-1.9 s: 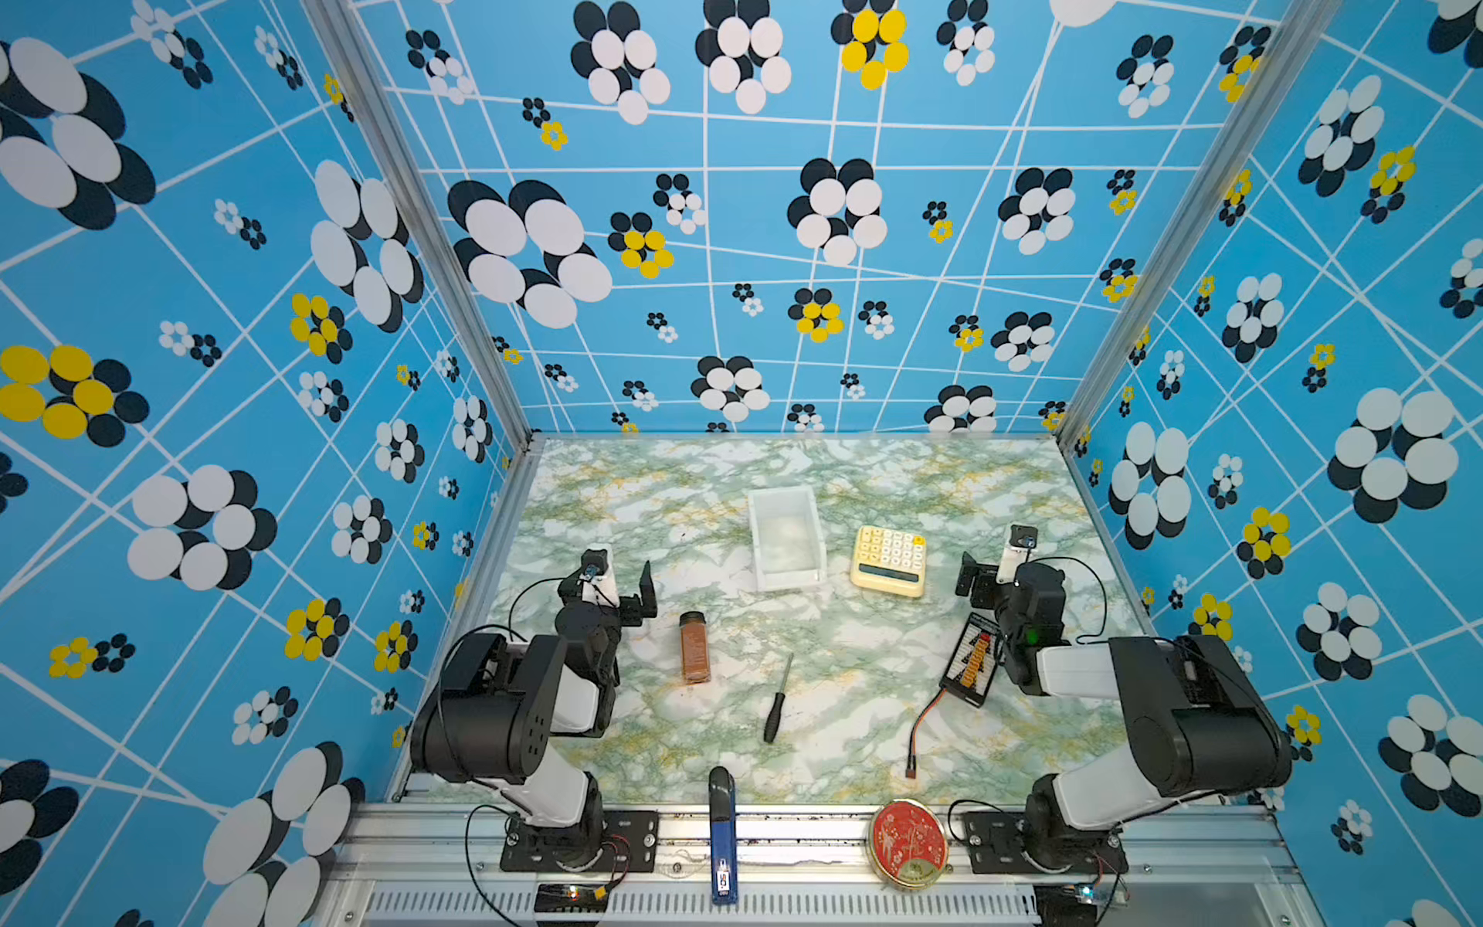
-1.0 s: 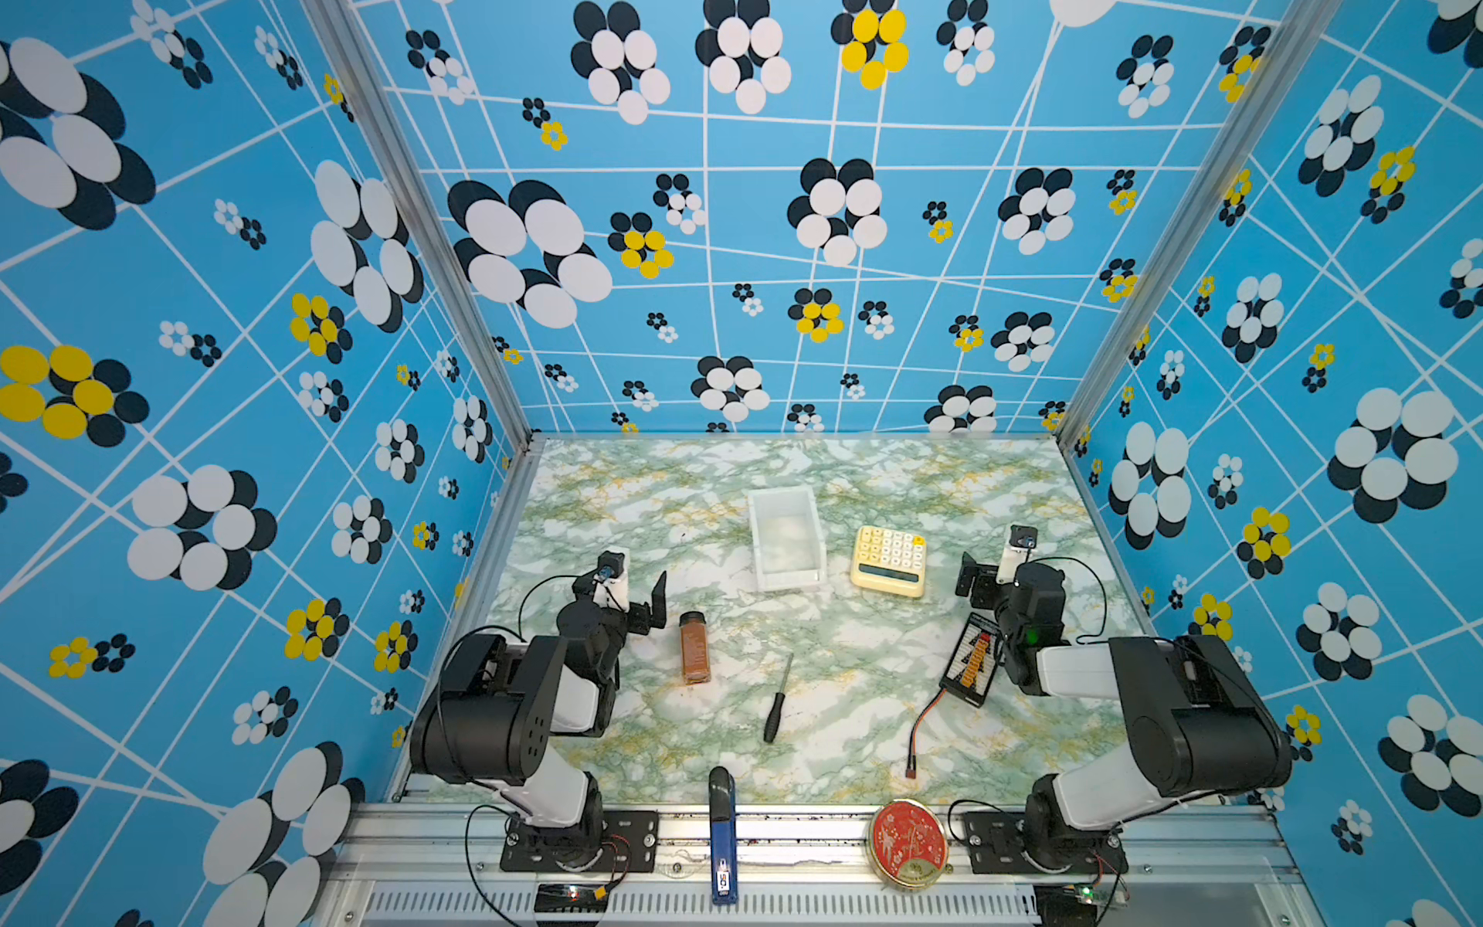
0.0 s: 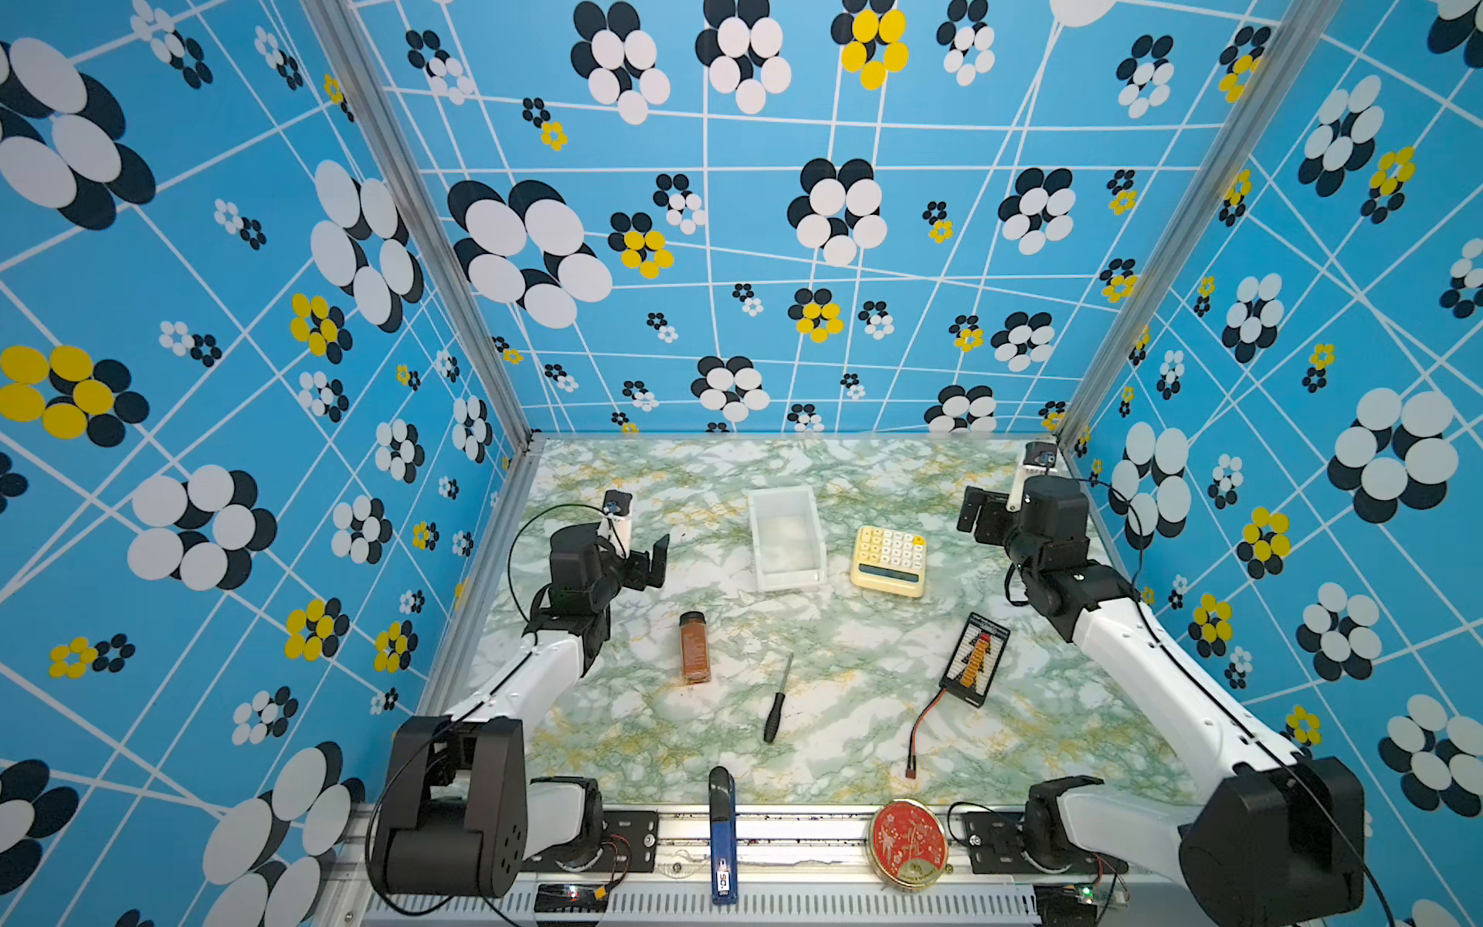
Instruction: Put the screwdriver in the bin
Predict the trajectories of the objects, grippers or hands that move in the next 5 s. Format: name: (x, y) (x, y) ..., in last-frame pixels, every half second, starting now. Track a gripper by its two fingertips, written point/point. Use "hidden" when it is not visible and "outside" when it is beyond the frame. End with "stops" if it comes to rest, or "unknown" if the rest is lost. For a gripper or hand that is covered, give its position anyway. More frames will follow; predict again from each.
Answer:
left gripper: (670, 533)/(612, 528) (664, 518)/(637, 514) (664, 518)/(644, 513) (667, 521)/(646, 514) (673, 524)/(651, 516) (684, 529)/(658, 520) (690, 538)/(662, 527) stops
right gripper: (966, 487)/(1015, 494) (842, 644)/(847, 616) (778, 720)/(783, 688) (765, 731)/(786, 716) (768, 731)/(788, 723) (775, 734)/(788, 727) (784, 717)/(798, 713) (799, 633)/(810, 631) (788, 571)/(801, 567) (782, 559)/(798, 552) (781, 559)/(797, 552)

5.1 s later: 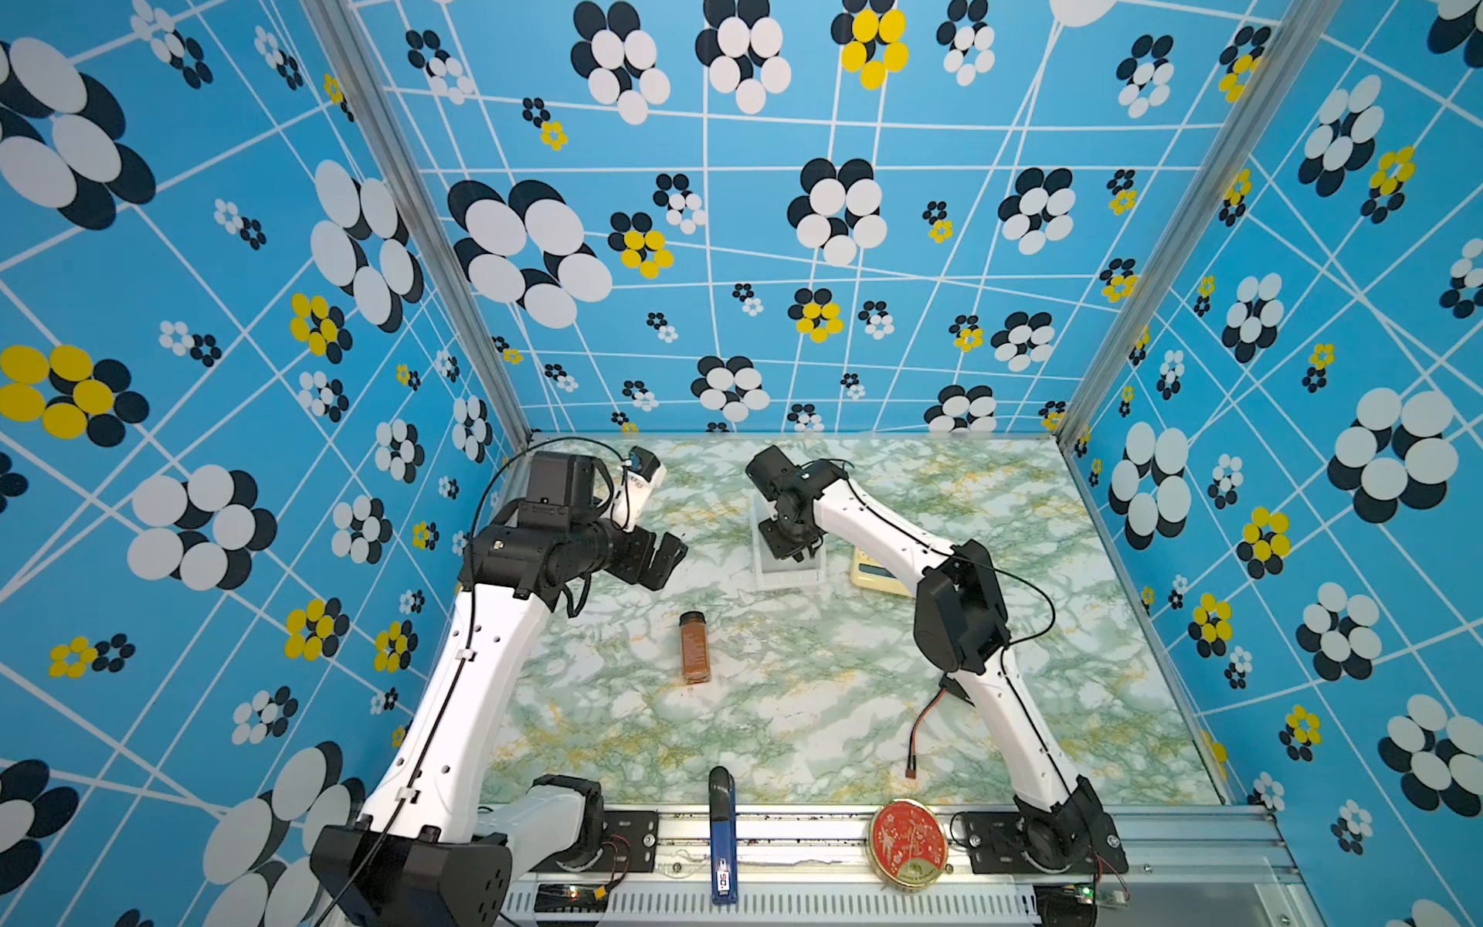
left gripper: (688, 545)/(660, 533) (688, 545)/(660, 533) (690, 545)/(660, 533) (690, 545)/(660, 533) (687, 540)/(657, 529) (675, 537)/(651, 532) (653, 527)/(632, 530) (639, 547)/(611, 555) (637, 562)/(595, 571) (634, 560)/(581, 567) (630, 559)/(572, 565)
right gripper: (781, 559)/(797, 552) (781, 562)/(799, 553) (778, 563)/(802, 551) (776, 553)/(805, 541) (804, 533)/(823, 518) (852, 536)/(879, 527) (896, 533)/(928, 531) (949, 533)/(987, 539) (975, 549)/(1022, 560) stops

